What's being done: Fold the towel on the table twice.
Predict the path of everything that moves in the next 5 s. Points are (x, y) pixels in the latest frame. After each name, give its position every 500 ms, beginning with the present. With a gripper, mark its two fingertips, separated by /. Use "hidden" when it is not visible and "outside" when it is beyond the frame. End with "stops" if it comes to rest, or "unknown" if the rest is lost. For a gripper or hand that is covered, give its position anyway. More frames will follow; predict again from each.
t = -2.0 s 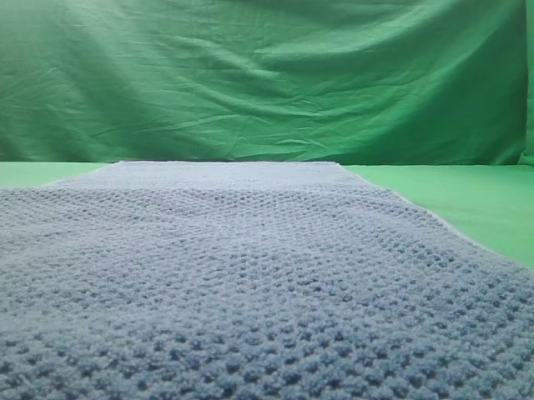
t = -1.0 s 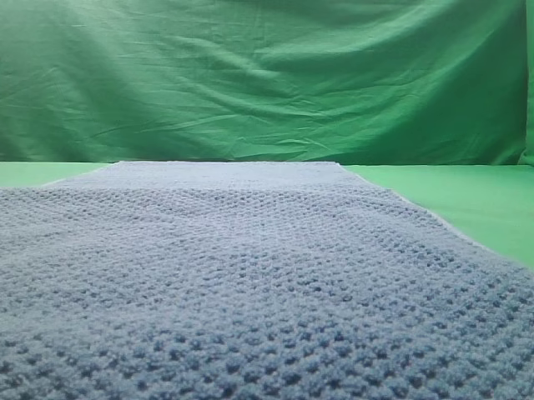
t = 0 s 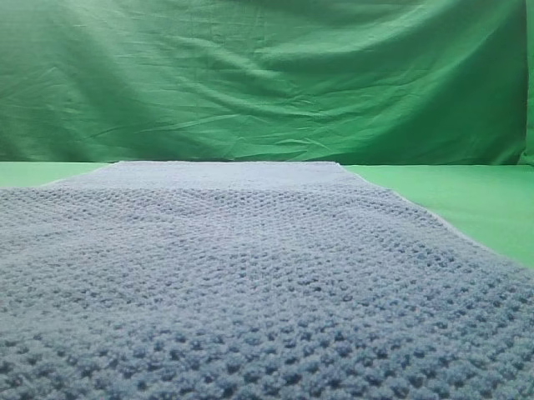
blue towel: (250, 292) (250, 292) (250, 292) (250, 292) (250, 292) (250, 292) (250, 292) (250, 292) (250, 291) (254, 278) (251, 213)
left gripper: outside outside outside outside outside (10, 150)/(0, 154) (40, 164)/(0, 171) (57, 178)/(0, 187) (50, 185)/(11, 191) (46, 166)/(34, 167) (57, 127)/(44, 126)
right gripper: outside outside outside outside (461, 30)/(475, 33) (405, 133)/(424, 134) (367, 168)/(427, 170) (341, 185)/(416, 188) (348, 194)/(387, 194) (363, 171)/(374, 169) (374, 126)/(385, 123)

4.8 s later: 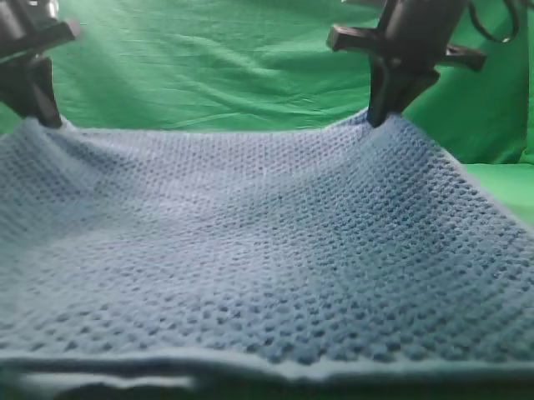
blue towel: (259, 257) (235, 126) (236, 100) (236, 88) (244, 94) (249, 96) (249, 93) (253, 94) (256, 99) (262, 121) (271, 147)

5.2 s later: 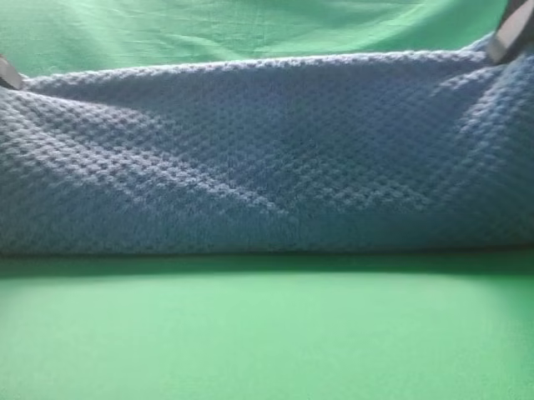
blue towel: (275, 155) (287, 178) (285, 194) (278, 199) stops
left gripper: (21, 86)/(12, 90) (73, 132)/(61, 135) (90, 161)/(78, 166) (92, 135)/(67, 148) (92, 68)/(76, 84) outside outside outside outside outside outside
right gripper: (492, 61)/(503, 62) (435, 108)/(447, 108) (425, 152)/(437, 154) (416, 123)/(451, 129) (400, 42)/(452, 53) outside outside outside outside outside outside

